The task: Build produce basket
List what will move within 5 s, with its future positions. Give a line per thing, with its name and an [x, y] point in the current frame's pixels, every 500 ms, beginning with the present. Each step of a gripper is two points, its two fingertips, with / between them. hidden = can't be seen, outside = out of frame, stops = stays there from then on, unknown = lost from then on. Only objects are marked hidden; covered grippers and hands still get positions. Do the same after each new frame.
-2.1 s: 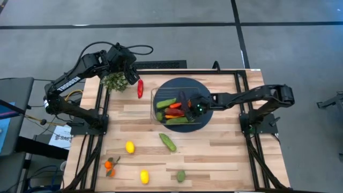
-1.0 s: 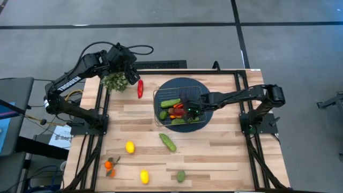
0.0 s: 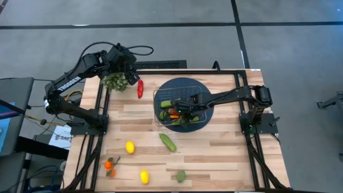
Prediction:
robot's left gripper: [131, 61]/[137, 68] [131, 61]/[137, 68] [131, 61]/[137, 68] [131, 62]/[137, 68] [131, 62]/[137, 68] [139, 68]/[145, 74] [136, 73]/[141, 79] [132, 86]/[138, 90] [136, 91]/[142, 93] stops
robot's right gripper: [187, 115]/[188, 114] [188, 116]/[189, 114] [187, 116]/[189, 113] [187, 117]/[189, 113] [188, 118]/[193, 111] [180, 108]/[185, 101] [196, 101]/[201, 92] [213, 82]/[220, 75] [209, 87]/[216, 79] [206, 89]/[212, 80] [206, 89]/[212, 80]

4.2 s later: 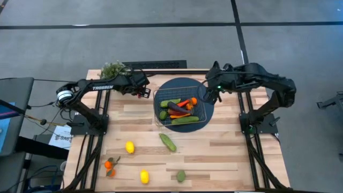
red chili pepper: [140, 88] [140, 88] [140, 88] [140, 88] [141, 88] [142, 88] [145, 88] [147, 88] [147, 87] [146, 82] [138, 70]
robot's left gripper: [135, 90]/[142, 91] [137, 90]/[143, 92] [136, 89]/[142, 91] [136, 92]/[142, 93] [140, 91]/[145, 92] [139, 91]/[144, 92] [141, 90]/[146, 91] [142, 94]/[147, 94] [143, 93]/[147, 94] [145, 90]/[145, 90] [136, 77]/[136, 77]

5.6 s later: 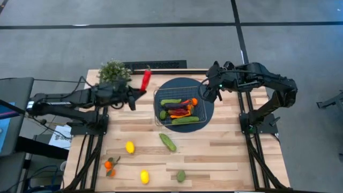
red chili pepper: [146, 80] [167, 101] [180, 106] [180, 109] [180, 110] [180, 109] [180, 111] [180, 112] [179, 112] [177, 114] [168, 120]
robot's left gripper: [146, 90]/[146, 91] [163, 110]/[164, 110] [169, 113]/[169, 113] [171, 114]/[171, 114] [172, 113]/[172, 113] [171, 111]/[171, 111] [171, 114]/[171, 115] [171, 115]/[171, 115] [171, 113]/[171, 114] [171, 112]/[172, 117] [173, 102]/[174, 108]

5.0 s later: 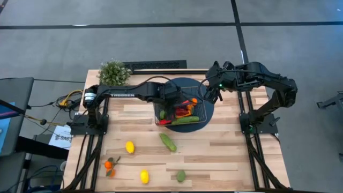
robot's left gripper: [173, 102]/[174, 108] [154, 95]/[155, 102] [130, 90]/[134, 96] [130, 99]/[134, 104] [126, 112]/[131, 116] [128, 135]/[130, 142] [123, 135]/[129, 139] [120, 144]/[127, 146] [127, 152]/[135, 151] [125, 149]/[134, 147] [125, 150]/[133, 148]
robot's right gripper: [205, 87]/[211, 78] [206, 91]/[211, 81] [206, 96]/[212, 87] [206, 113]/[212, 106] [199, 121]/[204, 113] [199, 117]/[203, 108] [196, 114]/[202, 106] [195, 113]/[200, 105] [201, 108]/[202, 98] [203, 102]/[204, 91] [202, 100]/[203, 89]

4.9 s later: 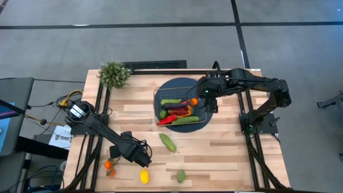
yellow lemon: hidden [132, 140] hidden hidden hidden hidden hidden hidden hidden hidden [161, 103]
robot's left gripper: [125, 149]/[134, 148] [127, 149]/[135, 147] [128, 138]/[136, 141] [132, 129]/[136, 136] [134, 133]/[136, 140] [131, 134]/[132, 141] [133, 132]/[135, 140] [134, 133]/[136, 140] [135, 135]/[137, 139] [151, 119]/[153, 124] [157, 100]/[160, 104]
robot's right gripper: [202, 100]/[203, 89] [202, 100]/[202, 89] [202, 100]/[203, 89] [200, 100]/[204, 90] [199, 99]/[204, 91] [195, 98]/[200, 90] [191, 97]/[197, 89] [190, 97]/[195, 89] [190, 97]/[196, 89] [194, 98]/[200, 90] [195, 98]/[200, 90]

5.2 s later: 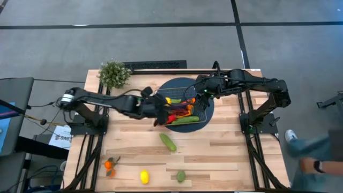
yellow lemon: [166, 101] hidden hidden hidden hidden [170, 111] stops
robot's left gripper: [163, 100]/[166, 105] [172, 111]/[174, 115] [174, 112]/[176, 116] [176, 108]/[179, 115] [169, 105]/[173, 113] [157, 113]/[160, 122] [150, 126]/[154, 135] [145, 127]/[147, 138] [165, 136]/[161, 146] [167, 142]/[163, 151] [166, 139]/[163, 148]
robot's right gripper: [194, 98]/[200, 90] [194, 98]/[200, 90] [194, 98]/[200, 90] [194, 98]/[200, 90] [196, 102]/[201, 93] [208, 118]/[212, 108] [205, 133]/[210, 123] [201, 153]/[207, 143] [193, 159]/[197, 148] [196, 147]/[198, 134] [207, 125]/[209, 111]

